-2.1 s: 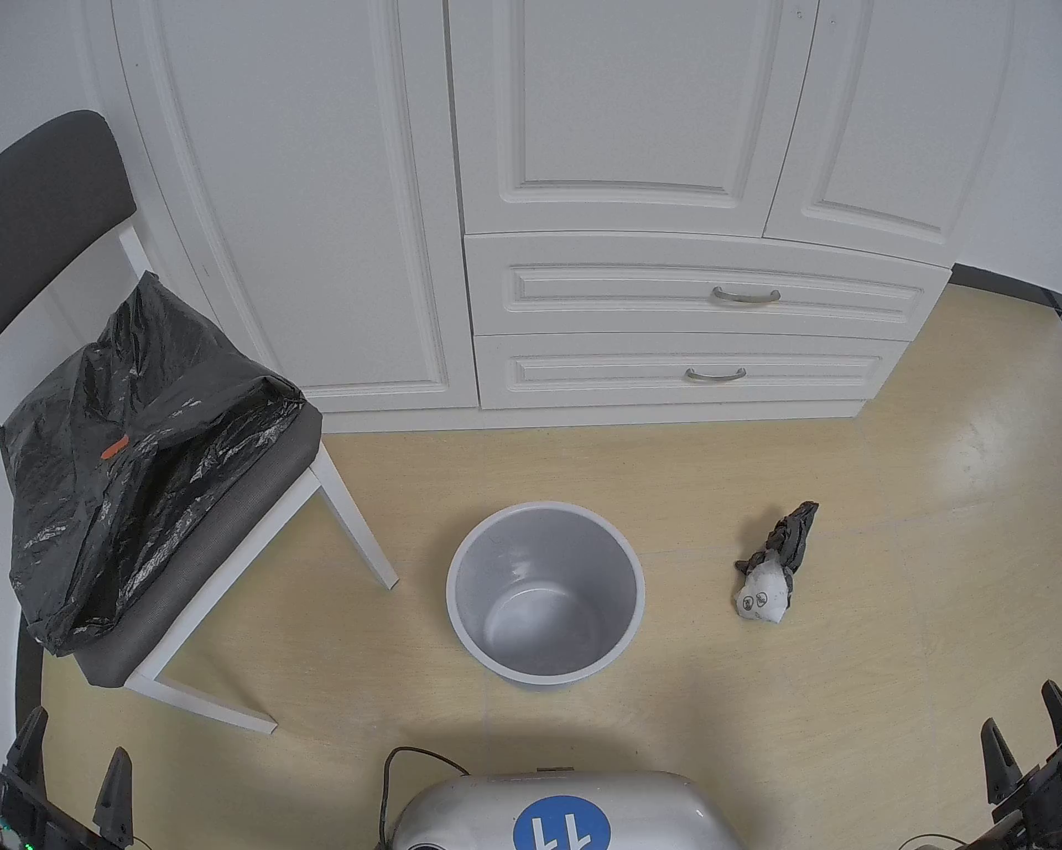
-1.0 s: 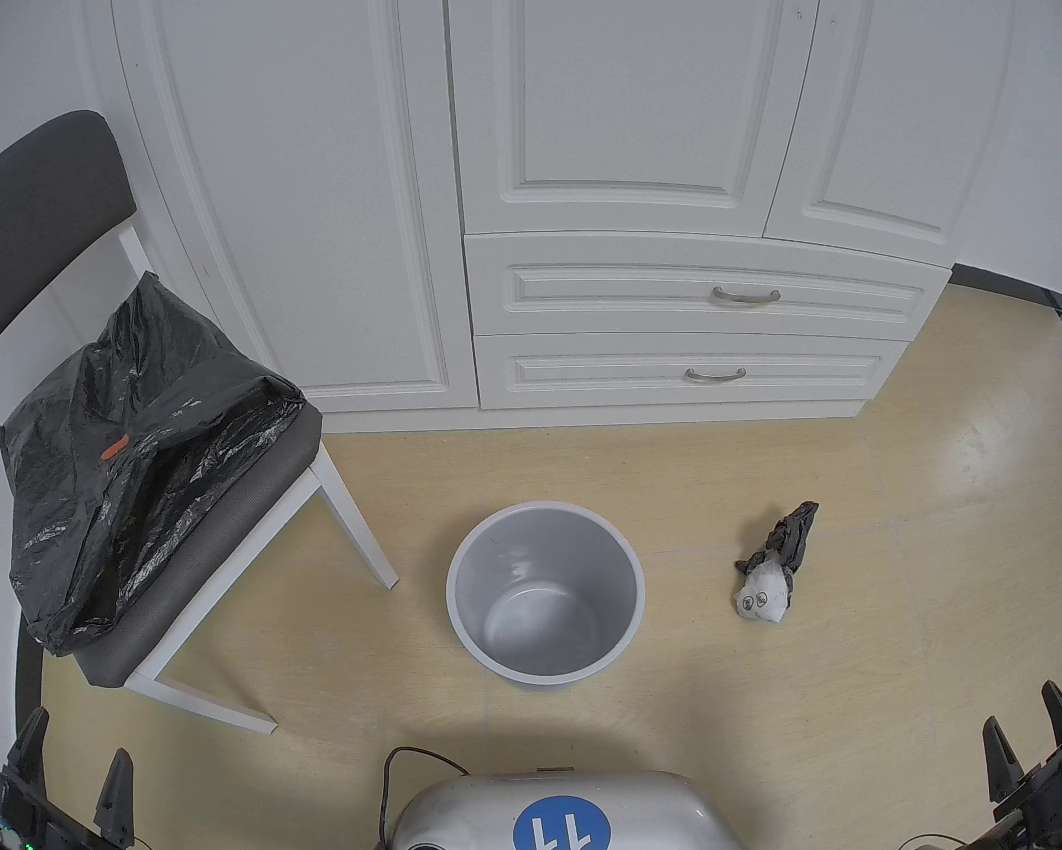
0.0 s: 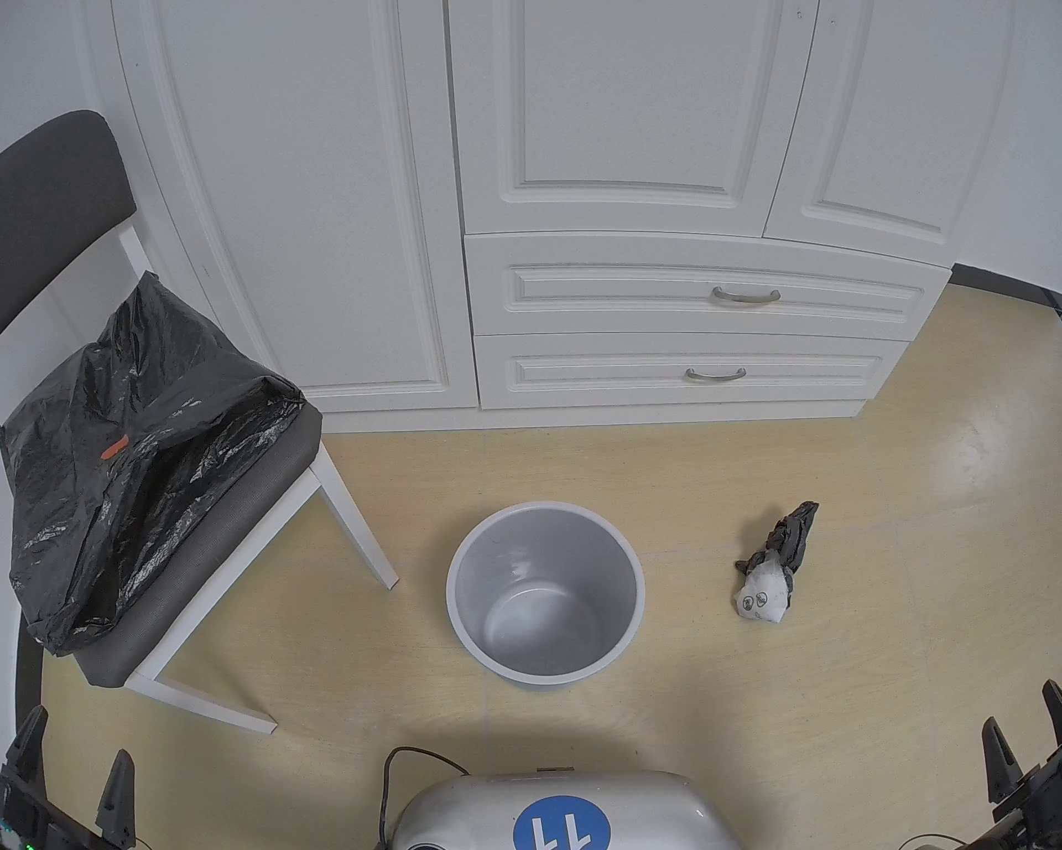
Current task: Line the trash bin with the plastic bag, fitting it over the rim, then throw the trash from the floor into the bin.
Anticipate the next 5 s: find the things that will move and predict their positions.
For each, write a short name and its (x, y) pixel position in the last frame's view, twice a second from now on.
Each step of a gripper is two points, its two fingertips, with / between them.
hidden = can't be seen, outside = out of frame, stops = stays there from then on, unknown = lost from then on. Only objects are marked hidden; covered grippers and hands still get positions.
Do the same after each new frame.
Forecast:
robot's left gripper: (45, 714)/(125, 755) (47, 713)/(128, 757) (47, 713)/(127, 756) (24, 691)/(94, 730) outside (30, 546)/(93, 542) (34, 573)/(111, 592) outside/(58, 644) outside/(64, 643) (7, 616)/(78, 633) (9, 619)/(80, 636)
robot's right gripper: (989, 722)/(1045, 687) (988, 723)/(1045, 686) (990, 721)/(1046, 685) (1014, 700)/outside (1051, 686)/outside outside (1015, 506)/(1061, 486) (971, 569)/(1027, 533) (953, 582)/(1012, 546) stops

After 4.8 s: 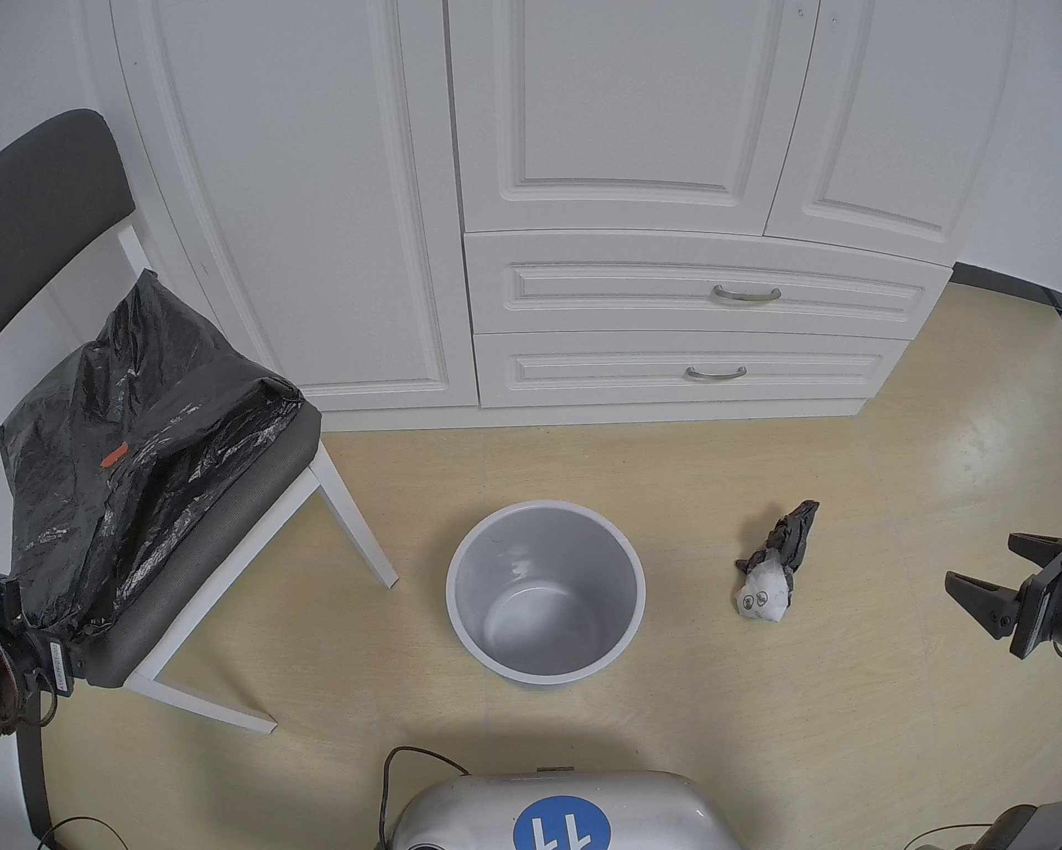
black plastic trash bag: (134, 458) (131, 450) (136, 433) (143, 424) (148, 418) (149, 417) (151, 415) (155, 412) (173, 404) (217, 395) (224, 369)
robot's left gripper: (11, 625)/(82, 643) outside/(58, 614) outside/(4, 508) outside/(55, 533) (12, 569)/(74, 567) outside/(55, 532) (3, 529)/(56, 511) (30, 502)/(34, 501) (61, 470)/(64, 470) (98, 366)/(102, 365) (98, 300)/(101, 297)
robot's right gripper: (950, 578)/(1010, 541) (950, 579)/(1010, 543) (938, 593)/(999, 549) (930, 600)/(994, 553) (925, 606)/(989, 558) (919, 617)/(984, 564) (921, 617)/(985, 563) (922, 617)/(987, 562) (933, 606)/(997, 550) (948, 587)/(1011, 532) (889, 531)/(955, 467)

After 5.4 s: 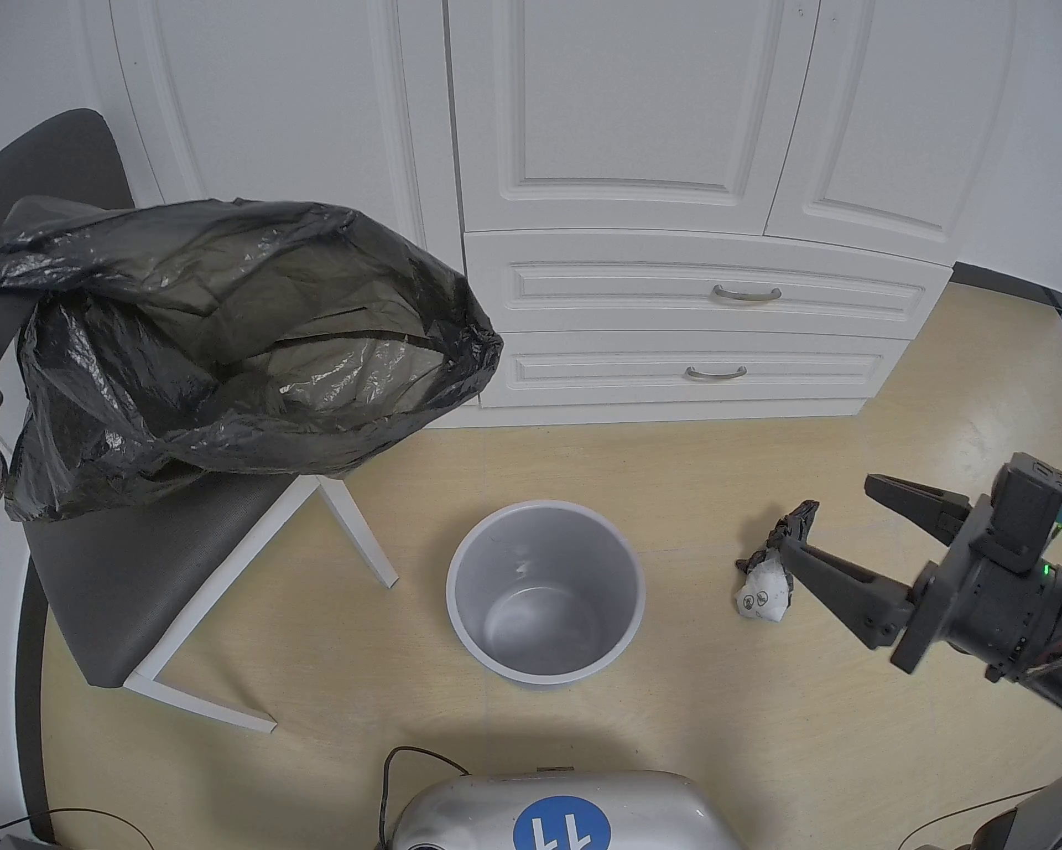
black plastic trash bag: (229, 349) (231, 356) (236, 372) (245, 396) (265, 422) (291, 458) (294, 463) (293, 453) (293, 455) (298, 497) (306, 556)
robot's left gripper: (59, 258)/(61, 254) (22, 234)/(24, 230) (31, 254)/(33, 252) (35, 282)/(37, 282) outside outside outside outside outside outside outside
robot's right gripper: (791, 549)/(868, 486) (626, 504)/(742, 464) (495, 569)/(664, 503) (422, 547)/(590, 507) (463, 475)/(603, 468) (491, 513)/(625, 494) (530, 509)/(655, 522) (516, 431)/(630, 497) (504, 472)/(616, 504) (507, 591)/(613, 571) (507, 633)/(610, 602)

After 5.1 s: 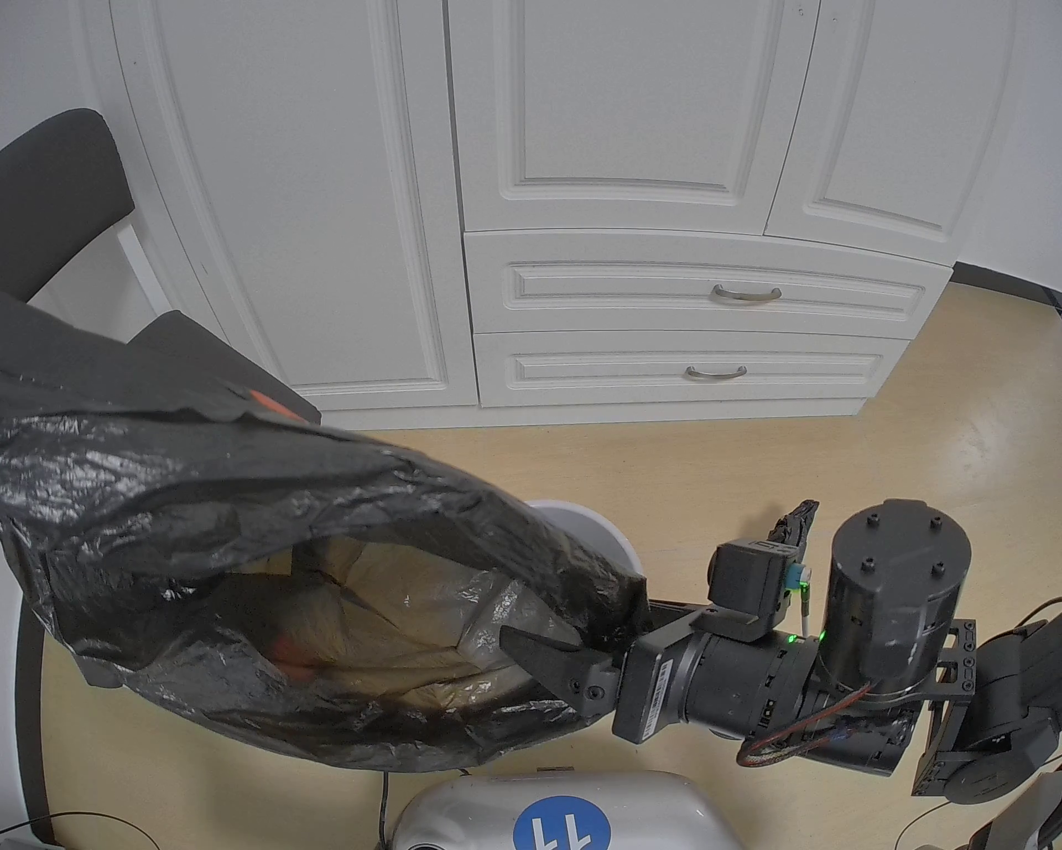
black plastic trash bag: (307, 568) (305, 568) (302, 568) (392, 538) (505, 501) (613, 480) (618, 524) (601, 481) (581, 330) (592, 475) (639, 618)
robot's left gripper: outside outside outside (18, 371)/(17, 377) (215, 469)/(218, 475) (418, 452)/(424, 452) (396, 507)/(401, 507) (405, 444)/(411, 443) (389, 296)/(395, 293) (412, 459)/(417, 459) (428, 588)/(434, 590)
robot's right gripper: (506, 636)/(609, 605) (499, 644)/(603, 609) (548, 608)/(554, 606) (581, 568)/(587, 566) (747, 414)/(753, 413) (836, 429)/(841, 427) (832, 495)/(836, 493) (803, 487)/(807, 486) (775, 302)/(780, 304) (781, 487)/(786, 484) (862, 597)/(866, 593)

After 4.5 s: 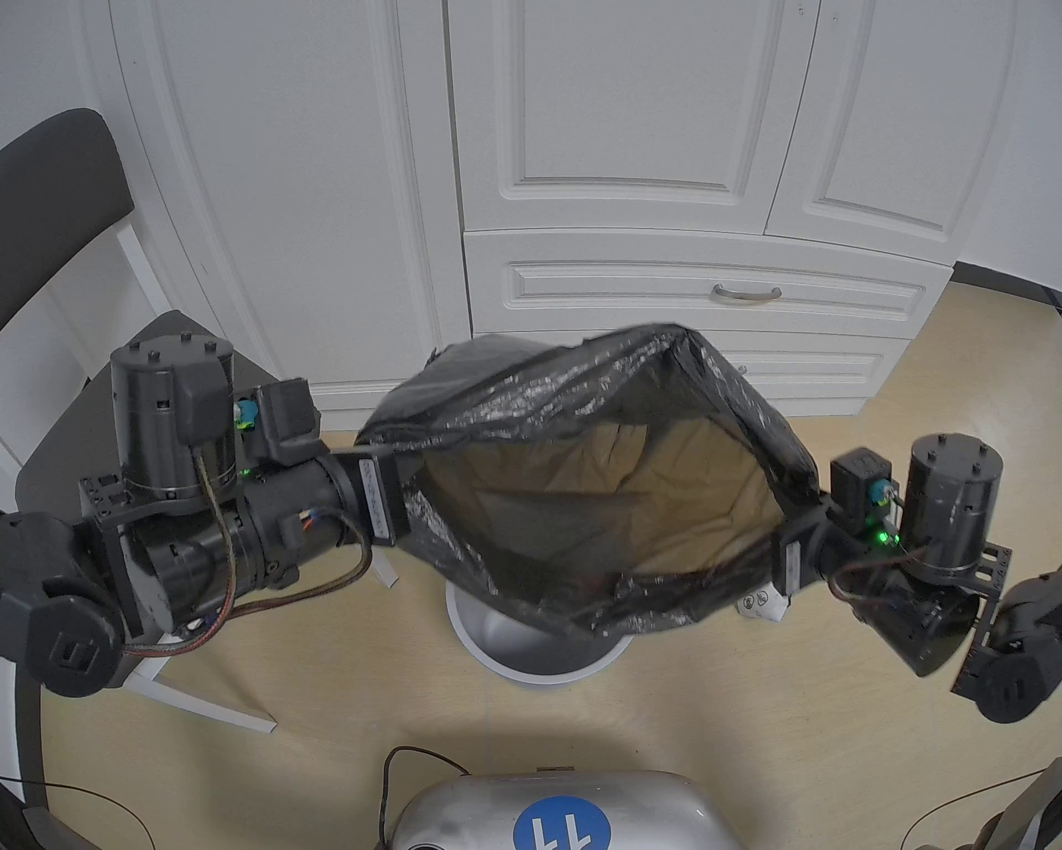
black plastic trash bag: (592, 475) (639, 618) (659, 569) (672, 508) (663, 568) (663, 581) (666, 570) (667, 592) (671, 614) (671, 608) (657, 614)
robot's left gripper: (412, 459)/(417, 459) (428, 588)/(434, 590) (460, 513)/(466, 514) (461, 458)/(467, 458) (464, 549)/(470, 550) (451, 592)/(456, 593) (431, 580)/(436, 581) (458, 602)/(463, 605) (510, 612)/(515, 616) (553, 618)/(559, 621) (535, 618)/(622, 662)
robot's right gripper: (781, 487)/(786, 484) (862, 597)/(866, 593) (883, 550)/(887, 545) (899, 492)/(903, 489) (878, 554)/(882, 550) (876, 577)/(879, 573) (896, 576)/(899, 572) (884, 592)/(887, 587) (847, 608)/(851, 603) (714, 609)/(718, 606) (633, 623)/(637, 620)

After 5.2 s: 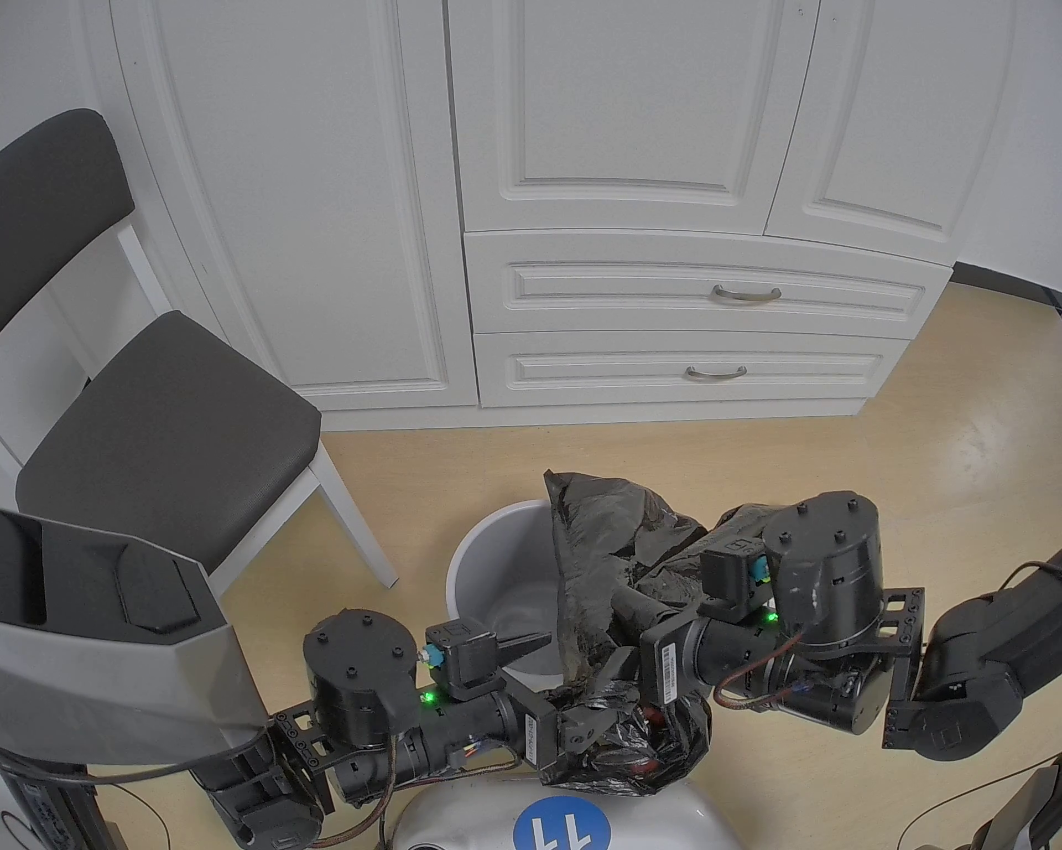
black plastic trash bag: (650, 618) (629, 632) (621, 639) (610, 645) (600, 647) (605, 633) (611, 624) (620, 609) (621, 599) (613, 576) (606, 566)
robot's left gripper: (548, 640)/(633, 689) (549, 667)/(630, 722) (536, 692)/(608, 761) (518, 726)/(579, 801) (526, 724)/(589, 796) (551, 689)/(628, 754) (572, 678)/(659, 740) (581, 658)/(675, 701) (588, 641)/(685, 675) (595, 629)/(692, 653) (640, 637)/(646, 638)
robot's right gripper: (627, 610)/(633, 608) (613, 591)/(619, 589) (614, 587)/(619, 586) (614, 592)/(619, 591) (612, 593)/(617, 591) (603, 586)/(608, 585) (593, 588)/(599, 587) (583, 580)/(589, 580) (579, 584)/(585, 584) (571, 590)/(577, 589) (573, 591)/(579, 591)

